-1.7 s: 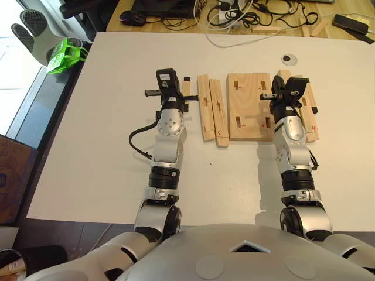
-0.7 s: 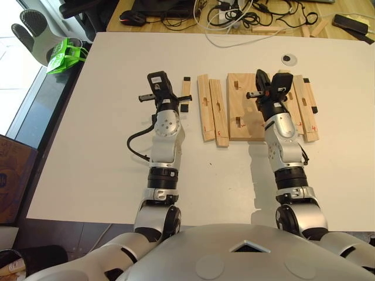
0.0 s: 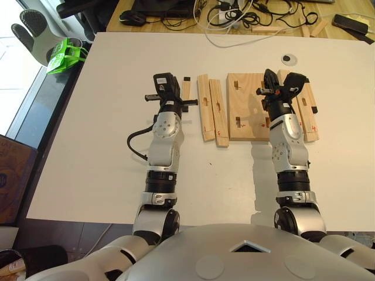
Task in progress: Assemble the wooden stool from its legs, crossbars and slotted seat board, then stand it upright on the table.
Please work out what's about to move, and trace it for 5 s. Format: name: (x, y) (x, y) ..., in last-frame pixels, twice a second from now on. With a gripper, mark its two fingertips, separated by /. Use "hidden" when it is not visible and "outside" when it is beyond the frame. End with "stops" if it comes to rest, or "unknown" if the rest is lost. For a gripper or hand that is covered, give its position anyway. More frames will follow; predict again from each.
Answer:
short wooden crossbar with black ends: (186, 94) (186, 94) (186, 94) (186, 95) (186, 94) (185, 71) (205, 25) (236, 49) (247, 53) (283, 66) (318, 78)
left gripper: (170, 77)/(173, 77) (169, 86)/(182, 87) (167, 94)/(190, 96) (176, 104)/(192, 109) (180, 104)/(187, 107) (176, 85)/(186, 88) (188, 46)/(200, 52) (215, 63)/(225, 73) (205, 66)/(218, 75) (172, 70)/(194, 74) (138, 74)/(171, 74)
right gripper: (267, 69)/(270, 71) (269, 72)/(272, 74) (271, 75)/(274, 77) (271, 76)/(274, 78) (269, 72)/(273, 75) (264, 46)/(271, 49) (255, 2)/(264, 5) (239, 8)/(247, 20) (257, 16)/(261, 26) (293, 37)/(298, 45) (330, 59)/(335, 64)

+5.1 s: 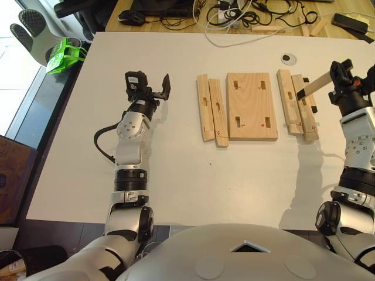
short wooden crossbar with black ends: (323, 80) (314, 89) (306, 84) (299, 79) (296, 80) (294, 83) (299, 78) (299, 81) (299, 83) (313, 94) hidden
left gripper: (134, 75)/(168, 74) (131, 79)/(165, 78) (130, 81)/(164, 80) (132, 81)/(166, 81) (134, 82)/(168, 81) (134, 79)/(168, 78) (136, 80)/(169, 78) (137, 77)/(171, 76) stops
right gripper: (335, 62)/(340, 66) (320, 71)/(328, 71) (310, 65)/(318, 63) (303, 61)/(311, 60) (301, 61)/(309, 60) (297, 66)/(304, 63) (312, 19)/(333, 22) (308, 35)/(323, 40) (258, 38)/(272, 38) (309, 79)/(322, 67) (295, 89)/(309, 81)

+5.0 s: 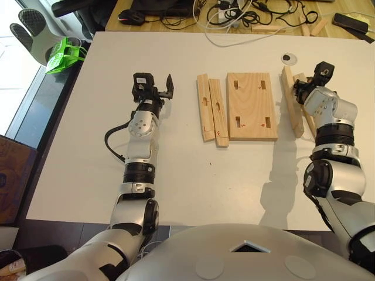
short wooden crossbar with black ends: hidden hidden hidden hidden hidden hidden (319, 68) (287, 12) (264, 11) (254, 11) (259, 12)
wooden leg marked 2: (292, 102) (290, 102) (289, 101) (287, 101) (287, 101) (286, 100) (292, 69) (264, 28) (245, 33) (237, 35) (234, 38)
left gripper: (136, 76)/(170, 74) (136, 75)/(170, 74) (137, 75)/(171, 73) (137, 74)/(171, 73) (137, 74)/(171, 73) (137, 74)/(171, 72) (130, 44)/(169, 40) (206, 3)/(226, 1) (205, 18)/(218, 12) (205, 27)/(213, 20) (202, 30)/(209, 23)
right gripper: (295, 89)/(309, 81) (292, 88)/(306, 80) (288, 86)/(303, 80) (285, 86)/(301, 79) (285, 87)/(297, 82) (284, 87)/(294, 83) (291, 50)/(301, 52) (252, 29)/(260, 16) (231, 38)/(236, 23) (221, 43)/(224, 27) (218, 47)/(223, 28)

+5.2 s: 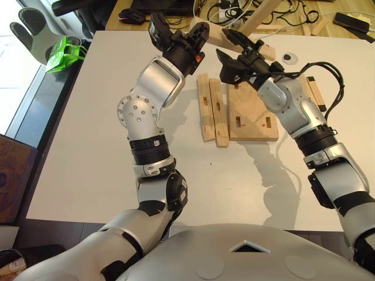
short wooden crossbar with black ends: (262, 13) (241, 2) (244, 10) (239, 27) (230, 60) (222, 94) (219, 96) (216, 79) (215, 87) (214, 84) (217, 95)
wooden leg marked 1: (206, 108) (206, 108) (202, 107) (185, 102) (185, 102) (186, 102) (185, 102) (179, 95) stops
wooden leg marked 3: (219, 113) (219, 113) (215, 111) (196, 105) (197, 105) (197, 105) (196, 105) (190, 99) stops
slotted wooden seat board: (252, 107) (252, 107) (248, 106) (232, 103) (233, 103) (233, 103) (232, 103) (229, 100) stops
wooden leg marked 2: (233, 39) (212, 14) (208, 19) (204, 27) (200, 50) (196, 74) (195, 73) (188, 60) (187, 67) (187, 64) (190, 73)
left gripper: (200, 30)/(207, 23) (182, 1)/(188, 0) (180, 4)/(186, 0) (178, 9)/(186, 5) (180, 33)/(188, 29) (182, 58)/(189, 54) (182, 59)/(189, 54) (176, 40)/(183, 36) (176, 48)/(183, 44) (177, 46)/(184, 42) (182, 59)/(189, 54)
right gripper: (216, 49)/(223, 29) (257, 112)/(261, 96) (284, 138)/(285, 135) (243, 133)/(244, 130) (254, 135)/(255, 132) (264, 137)/(265, 134) (258, 135)/(259, 132) (257, 133)/(258, 131) (255, 135)/(257, 132) (254, 135)/(255, 132) (250, 134)/(251, 131)

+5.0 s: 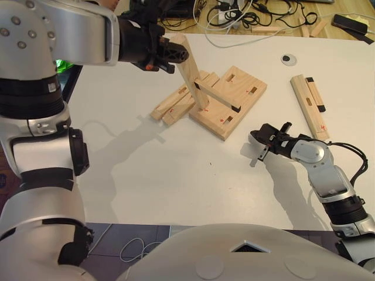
wooden leg marked 1: (179, 95) (178, 95) (178, 95) (178, 95) (178, 94) (179, 93) (179, 94) (180, 92) (181, 90) (176, 87) (176, 87)
wooden leg marked 3: (190, 99) (190, 99) (190, 99) (190, 99) (193, 97) (196, 95) (199, 93) (199, 93) (199, 93) stops
left gripper: (182, 59)/(189, 54) (198, 3)/(206, 0) (106, 26)/(125, 48) (145, 91)/(162, 109) (146, 95)/(164, 111) (149, 97)/(166, 112) (151, 95)/(170, 109) (151, 100)/(173, 111) (150, 102)/(174, 112) (148, 97)/(170, 107) (148, 89)/(169, 100)

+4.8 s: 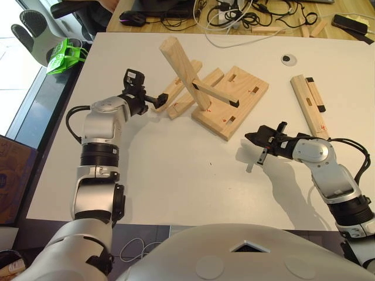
short wooden crossbar with black ends: (216, 94) (216, 94) (216, 94) (216, 94) (216, 94) (216, 94) (216, 94) (216, 94) (216, 94) (216, 94) (241, 101)
wooden leg marked 1: (176, 87) (176, 87) (176, 87) (165, 80) hidden hidden hidden hidden hidden hidden hidden
wooden leg marked 2: (186, 74) (186, 74) (186, 74) (186, 74) (186, 74) (186, 74) (186, 74) (186, 74) (186, 74) (186, 74) (211, 91)
left gripper: (146, 84)/(168, 96) (151, 97)/(170, 106) (157, 100)/(171, 107) (154, 98)/(166, 101) (158, 66)/(171, 68) (162, 33)/(177, 34) (167, 0)/(182, 0) (173, 0)/(187, 0) (146, 0)/(183, 0) (160, 55)/(176, 76) (189, 77)/(203, 98)
right gripper: (244, 136)/(245, 134) (244, 136)/(244, 133) (244, 136)/(244, 133) (259, 101)/(260, 98) outside outside outside outside outside outside outside

